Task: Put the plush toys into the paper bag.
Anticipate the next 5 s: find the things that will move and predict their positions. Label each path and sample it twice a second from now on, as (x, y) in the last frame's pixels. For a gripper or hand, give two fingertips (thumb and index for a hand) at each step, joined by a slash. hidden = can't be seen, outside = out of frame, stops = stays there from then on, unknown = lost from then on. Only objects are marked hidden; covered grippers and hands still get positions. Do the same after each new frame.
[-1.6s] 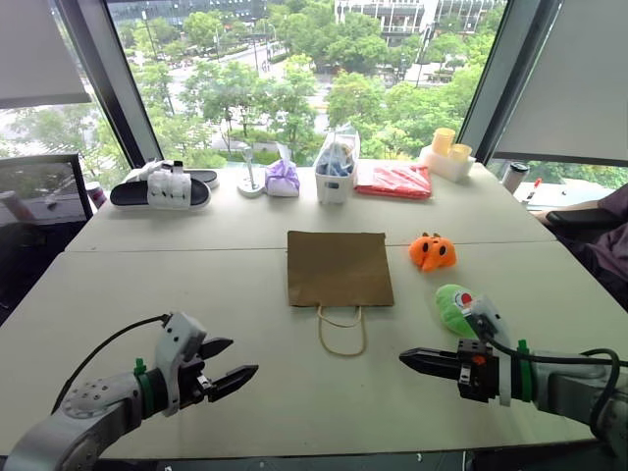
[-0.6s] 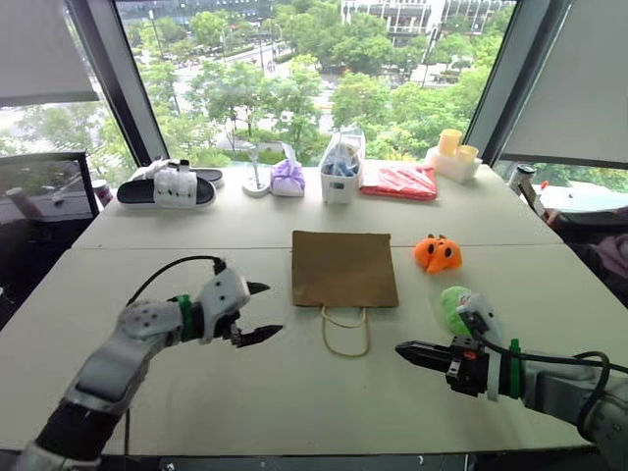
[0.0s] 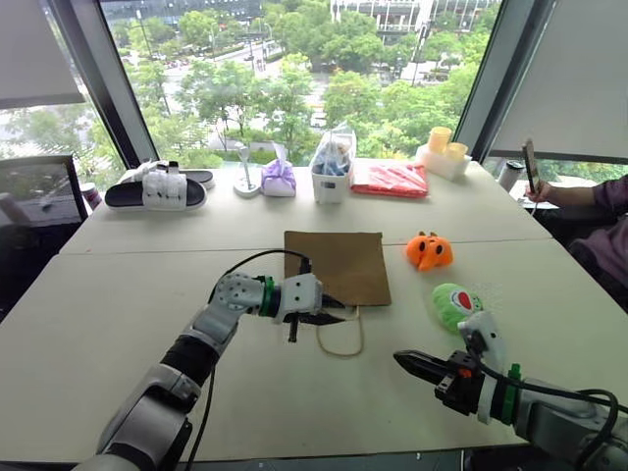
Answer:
green plush toy: (459, 310) (455, 308) (451, 305) (449, 304) (449, 304) (449, 304) (449, 304) (449, 303) (440, 296) (403, 276) (354, 273)
orange pumpkin plush toy: (432, 252) (426, 251) (420, 249) stops
left gripper: (345, 306)/(345, 320) (354, 273)/(354, 284) (363, 241)/(363, 247) (374, 218)/(375, 224) (384, 210)/(386, 216) (382, 223)/(384, 228) (375, 225)/(377, 230) (380, 217)/(382, 223) (380, 215)/(382, 220) (381, 211)/(382, 216) (386, 202)/(388, 207)
right gripper: (394, 356)/(395, 353) (369, 327)/(373, 323) (345, 297)/(350, 294) (333, 286)/(339, 282) (335, 288)/(341, 284) (337, 290)/(343, 286) (356, 296)/(368, 290) (414, 293)/(452, 279) (425, 295)/(443, 284) (397, 283)/(406, 273) (348, 278)/(359, 267)
human hand on the left: (534, 184)/(525, 190) (554, 197)/(544, 203) (575, 210)/(563, 215) (578, 210)/(566, 216) (575, 208)/(563, 214) (578, 210)/(566, 215) (591, 209)/(576, 215) (586, 207)/(574, 214) (584, 206)/(572, 213) stops
human hand on the right: outside outside (621, 271)/(614, 274) (618, 270)/(609, 275) (615, 271)/(603, 276) (614, 273)/(603, 277) (618, 276)/(607, 280) (615, 276)/(603, 279) stops

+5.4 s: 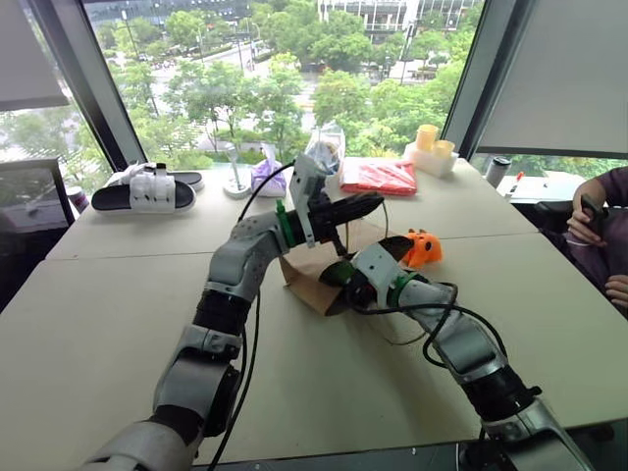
brown paper bag: (342, 267) (342, 274) (339, 275) (339, 273) (337, 259) (339, 262) (337, 257) (343, 262) (344, 265) (344, 263) (369, 248)
green plush toy: (343, 276) (345, 286) (343, 286) (341, 284) (339, 263) (346, 268) (339, 264) (345, 270) (347, 272) (345, 270) hidden
orange pumpkin plush toy: (417, 248) (417, 248) (413, 246) (415, 244) (435, 261) (366, 265) (350, 259) (358, 265) (356, 267) (358, 264) hidden
left gripper: (381, 195)/(384, 199) (373, 205)/(375, 209) (370, 204)/(372, 208) (364, 201)/(366, 205) (368, 174)/(370, 178) (381, 177)/(383, 181) (369, 174)/(371, 178) (366, 178)/(368, 182) (372, 176)/(374, 180) (364, 174)/(366, 178) (353, 144)/(355, 147)
right gripper: (339, 282)/(354, 262) (394, 238)/(430, 222) (399, 240)/(427, 235) (408, 243)/(424, 238) (439, 260)/(446, 254) (367, 261)/(374, 255) (346, 253)/(357, 245) (385, 260)/(417, 255) (427, 329)/(433, 327) (413, 323)/(418, 321) (438, 232)/(443, 230)
human hand on the left: (584, 206)/(572, 214) (582, 205)/(570, 214) (575, 201)/(565, 209) (572, 199)/(562, 208) (578, 203)/(567, 213) stops
human hand on the right: (617, 276)/(606, 280) (613, 275)/(601, 279) (609, 269)/(598, 274) (607, 268)/(595, 273) (611, 273)/(600, 277) stops

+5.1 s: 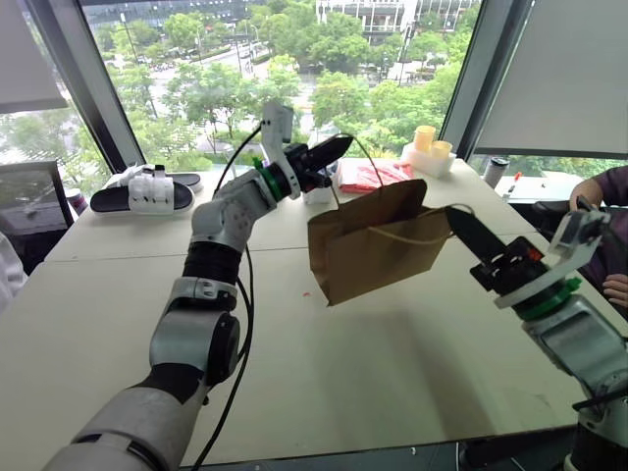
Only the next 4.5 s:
brown paper bag: (375, 244) (384, 269) (385, 268) (385, 268) (384, 268) (385, 267) (386, 264) (377, 260) (350, 262) (345, 262)
left gripper: (350, 136)/(352, 139) (354, 191)/(356, 194) (346, 189)/(352, 192) (307, 218)/(325, 225) (320, 234)/(336, 250) (335, 246)/(349, 262) (346, 242)/(354, 250) (342, 232)/(345, 235) (301, 231)/(310, 242) (289, 225)/(306, 248)
right gripper: (446, 209)/(450, 207) (421, 223)/(427, 220) (416, 241)/(422, 238) (406, 276)/(410, 274) (368, 281)/(372, 278) (361, 276)/(365, 273) (379, 288)/(383, 285) (408, 302)/(411, 300) (412, 302)/(415, 300) (407, 305)/(411, 303)

